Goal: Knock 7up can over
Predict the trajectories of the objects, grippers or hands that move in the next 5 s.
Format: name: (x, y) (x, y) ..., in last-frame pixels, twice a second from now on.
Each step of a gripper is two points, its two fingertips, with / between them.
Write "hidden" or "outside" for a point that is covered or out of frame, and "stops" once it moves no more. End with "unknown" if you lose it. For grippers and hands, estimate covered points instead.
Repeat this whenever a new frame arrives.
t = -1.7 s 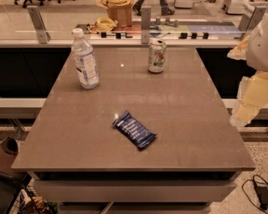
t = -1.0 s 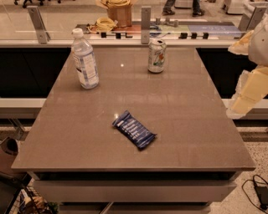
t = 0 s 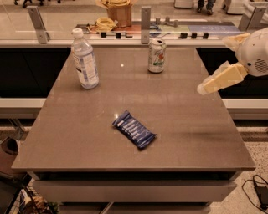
robot gripper with yellow fingers: (200, 90)/(224, 40) (190, 83)/(219, 37) (182, 78)/(213, 36) (174, 75)/(205, 36) (164, 70)/(193, 37) (156, 67)/(183, 39) (150, 67)/(176, 42) (147, 67)/(170, 45) (146, 64)/(162, 48) (146, 61)/(155, 51) (145, 60)/(153, 51)

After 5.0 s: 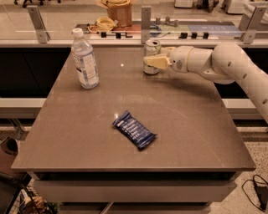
7up soda can: (152, 57) (151, 58) (155, 56) (162, 53) (169, 52) (171, 51) (173, 50) (171, 56) (168, 64) (163, 67) (163, 67)
robot gripper with yellow fingers: (145, 60)/(153, 51) (144, 60)/(152, 51) (148, 59)/(156, 49) (155, 56)/(161, 47) (162, 56)/(167, 46) (164, 55)/(168, 46) (166, 55)/(168, 46) (164, 62)/(166, 53) (162, 71)/(163, 61) (158, 75)/(160, 64) (158, 75)/(159, 64)

